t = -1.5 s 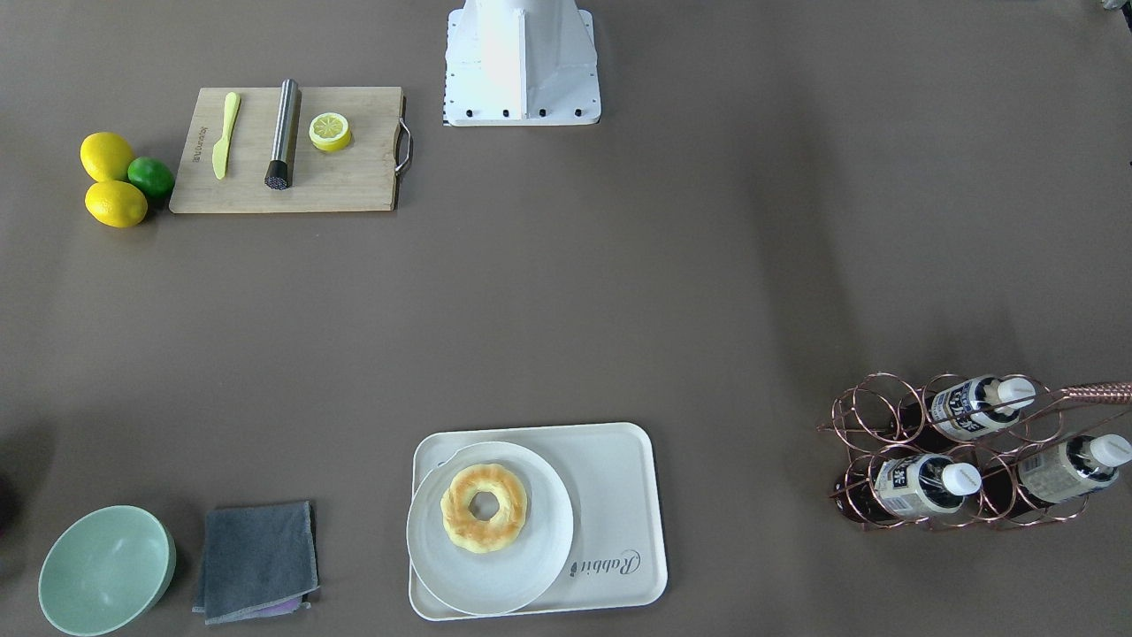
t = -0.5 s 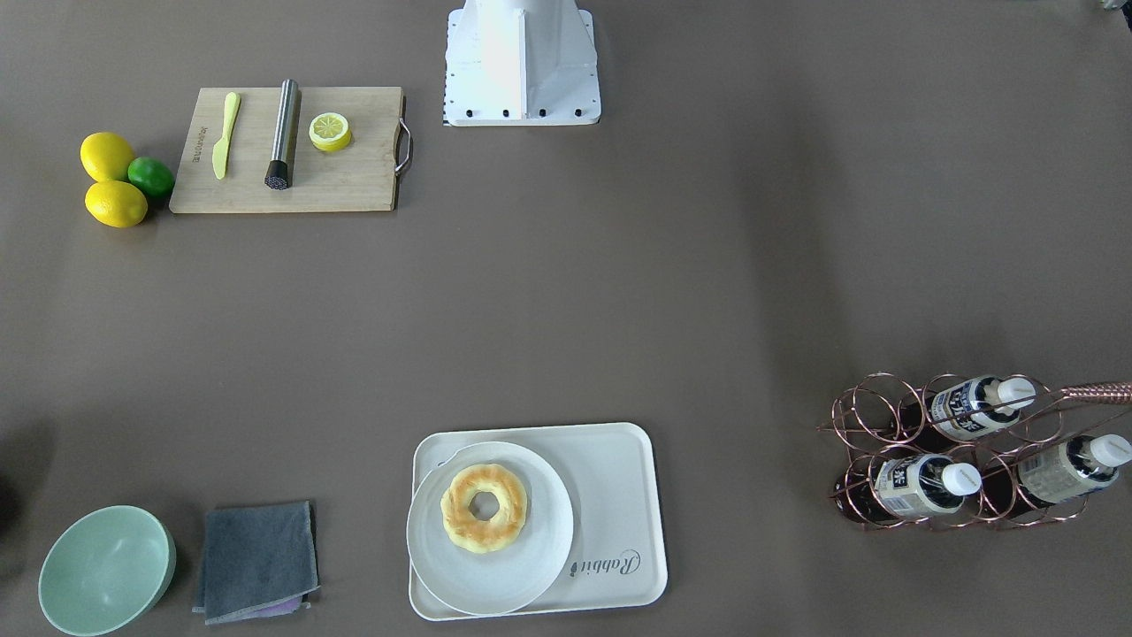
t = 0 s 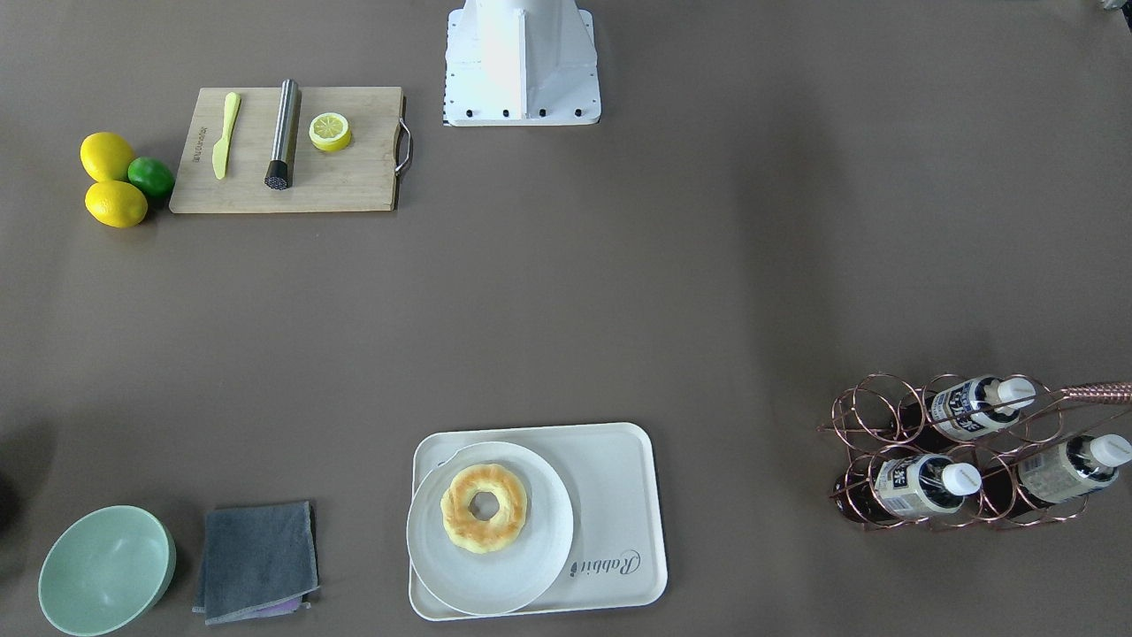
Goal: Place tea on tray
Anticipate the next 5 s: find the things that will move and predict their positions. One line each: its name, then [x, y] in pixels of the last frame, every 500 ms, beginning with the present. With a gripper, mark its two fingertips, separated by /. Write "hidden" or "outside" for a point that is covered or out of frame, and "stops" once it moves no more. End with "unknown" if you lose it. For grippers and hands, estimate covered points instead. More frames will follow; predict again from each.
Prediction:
robot's left gripper: outside outside outside outside outside/[1056, 309] [1092, 344]/[1011, 331] [1038, 365]/[962, 354] [1039, 380]/[968, 369] [1039, 395]/[979, 386] [1051, 409]/[996, 401] [1046, 415]/[998, 408]

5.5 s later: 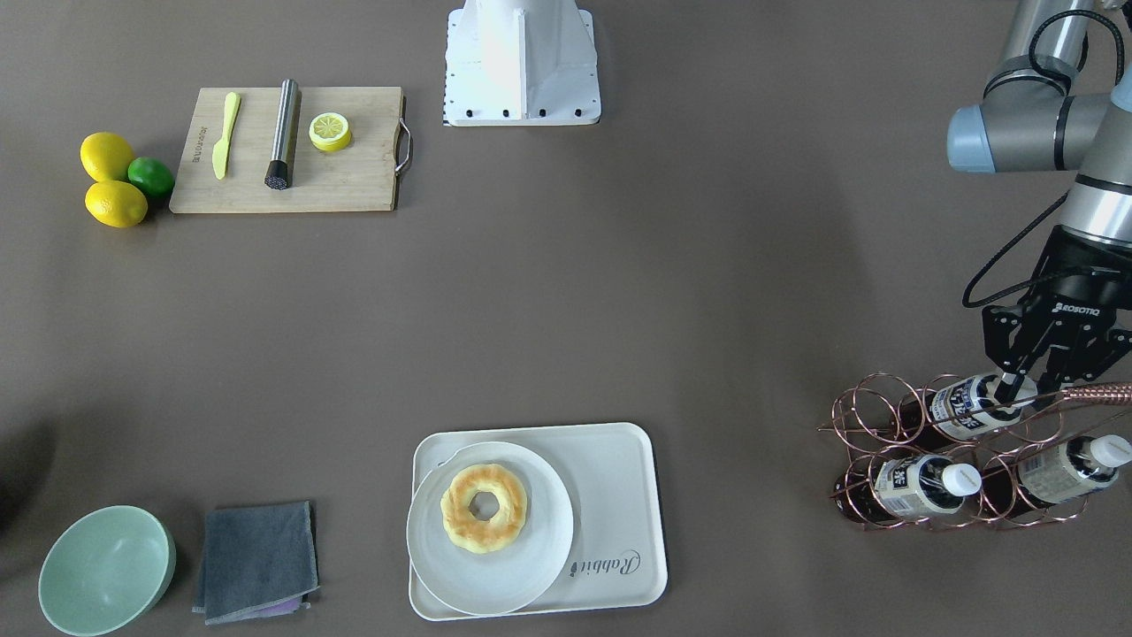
dark tea bottle with white cap: [966, 409] [1012, 367] [1034, 326] [868, 302] [724, 281] [604, 264] [550, 259] [539, 263] stops
robot's left gripper: [1033, 413]/[1002, 408] [1093, 392]/[1058, 385] outside [1008, 264]/[968, 252] [734, 255]/[700, 245] [595, 230]/[567, 222] [550, 233]/[523, 226] [541, 236]/[516, 229] [539, 236]/[507, 228] [586, 211]/[510, 187] [727, 242]/[648, 220]
robot's right gripper: outside outside outside [10, 292]/outside [110, 293]/[30, 355] [191, 296]/[115, 359] [231, 297]/[160, 360] [237, 297]/[166, 360] [239, 297]/[169, 359] [254, 291]/[185, 354] [363, 254]/[297, 314]

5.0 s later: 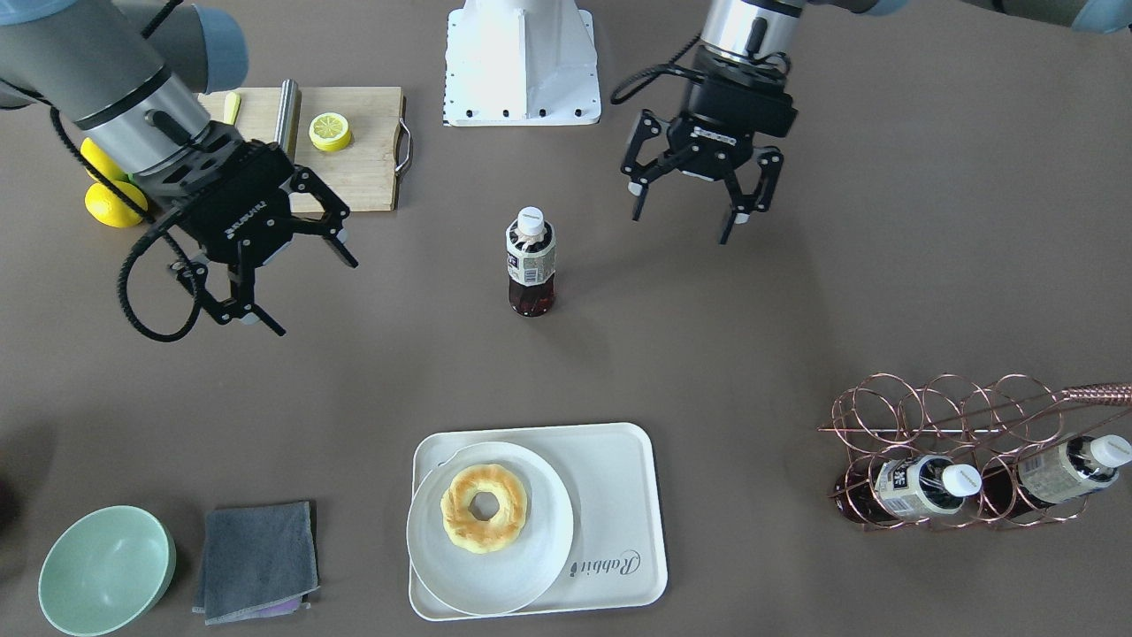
dark tea bottle with white cap: [531, 264] [531, 264] [531, 264] [531, 264] [531, 264] [531, 264] [531, 264] [544, 294] [561, 333] [606, 436] [616, 474]
robot's left gripper: [723, 241]/[644, 219] [901, 254]/[822, 237] [967, 260]/[890, 241] [968, 260]/[891, 241] [968, 261]/[891, 242] [968, 262]/[891, 242] [966, 262]/[889, 243] [959, 257]/[884, 236] stops
robot's right gripper: [360, 255]/[294, 315] [482, 211]/[421, 264] [537, 189]/[476, 231] [539, 206]/[479, 239] [553, 207]/[499, 238] [550, 217]/[502, 244] [545, 225]/[516, 241] [551, 237]/[527, 250] [582, 318]/[554, 332] [632, 421]/[604, 435] [644, 466]/[616, 480]

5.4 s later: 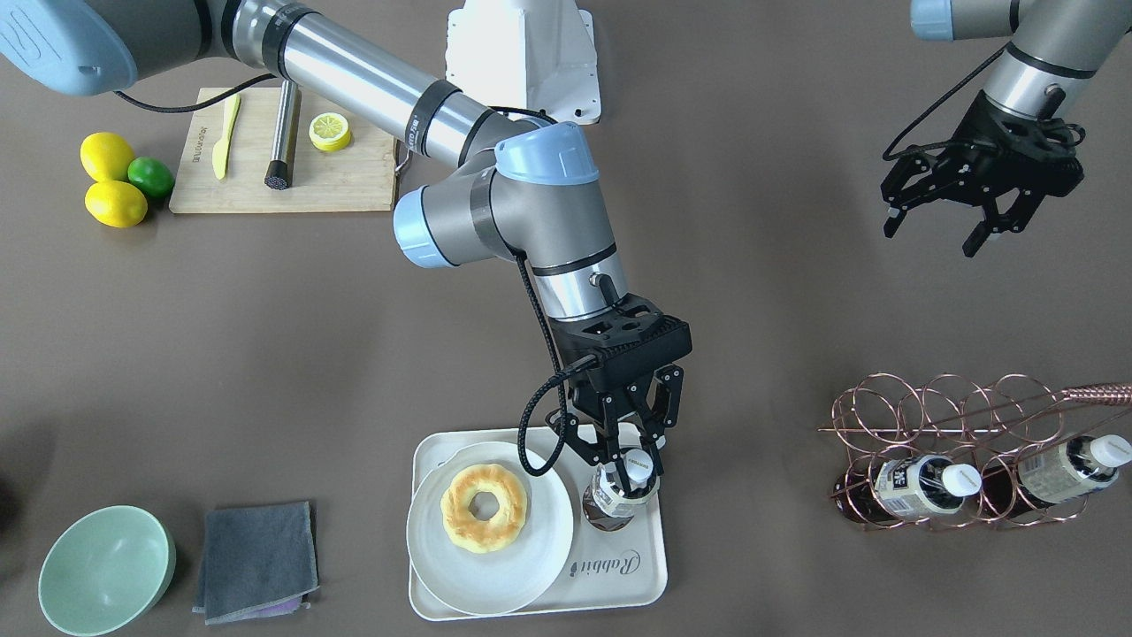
robot's left gripper: [963, 253]/[888, 234] [962, 253]/[887, 234] [961, 254]/[886, 234] [984, 239]/[911, 218] [1088, 214]/[1012, 196] outside outside outside outside outside outside
robot's right gripper: [641, 473]/[613, 487] [640, 473]/[612, 487] [663, 451]/[590, 487] [603, 417]/[524, 459] [423, 381]/[340, 413] [194, 313]/[106, 334] outside outside outside outside outside

